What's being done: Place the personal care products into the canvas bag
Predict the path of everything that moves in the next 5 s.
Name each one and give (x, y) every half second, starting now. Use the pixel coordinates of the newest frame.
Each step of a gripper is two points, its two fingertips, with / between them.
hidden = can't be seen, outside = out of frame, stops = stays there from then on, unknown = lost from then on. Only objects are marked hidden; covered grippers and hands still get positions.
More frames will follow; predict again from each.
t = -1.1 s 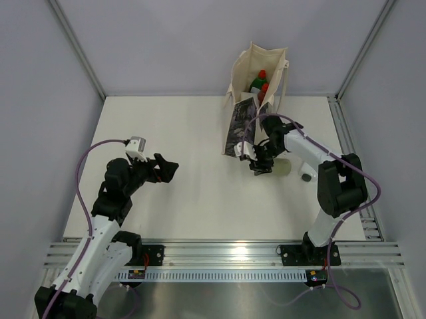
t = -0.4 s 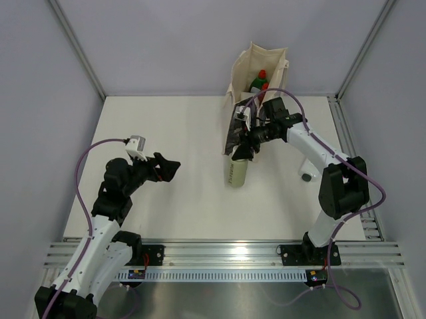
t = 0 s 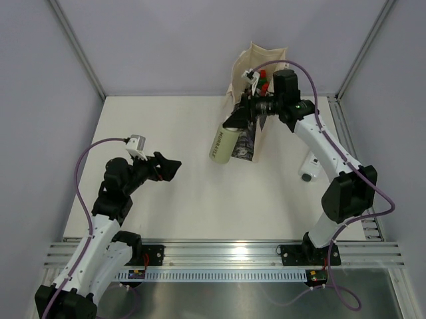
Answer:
pale green bottle: (226, 141) (262, 65) (252, 91) hidden hidden hidden hidden hidden hidden hidden hidden
white bottle with black cap: (314, 162) (314, 162) (314, 162) (314, 162) (314, 162) (314, 162) (312, 161) (312, 109) (280, 74) (263, 60) (261, 68)
robot's left gripper: (162, 158)/(180, 161) (161, 159)/(179, 162) (162, 159)/(180, 162) (161, 162)/(179, 165) (153, 163)/(173, 164) (154, 166)/(174, 165) (154, 169)/(173, 167) (154, 170)/(173, 168) (156, 164)/(175, 162) stops
robot's right gripper: (224, 124)/(227, 119) (262, 40)/(267, 36) (245, 74)/(251, 71) (259, 73)/(274, 63) (323, 134)/(341, 147) (306, 153)/(325, 164) (302, 161)/(318, 169) (302, 104)/(314, 110) (259, 50)/(274, 49) (250, 61)/(265, 62) (249, 65)/(264, 65)

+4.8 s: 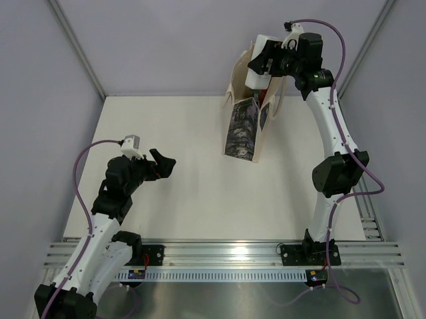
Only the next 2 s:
white bottle with black cap: (262, 64) (260, 75) (258, 91) (258, 108) (259, 110)
robot's right gripper: (249, 64)/(264, 65) (249, 70)/(264, 70) (248, 64)/(267, 63) (248, 60)/(267, 59) (279, 63)/(304, 64)

